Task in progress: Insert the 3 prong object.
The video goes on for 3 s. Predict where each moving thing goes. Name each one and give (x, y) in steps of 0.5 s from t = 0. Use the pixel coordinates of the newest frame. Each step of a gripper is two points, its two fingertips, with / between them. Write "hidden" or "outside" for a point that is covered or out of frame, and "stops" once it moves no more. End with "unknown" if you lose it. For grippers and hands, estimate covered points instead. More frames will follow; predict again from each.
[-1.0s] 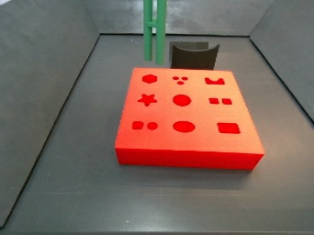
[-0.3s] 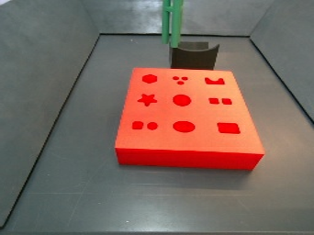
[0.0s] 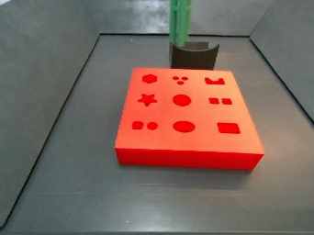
green three-prong peg: (180, 22) (193, 26) (195, 32) (188, 36) (186, 40) (184, 46) (179, 48)
robot gripper: outside outside outside (180, 10)/(204, 16) (177, 21)/(199, 27) (175, 29)/(197, 36) (170, 32)/(190, 40)

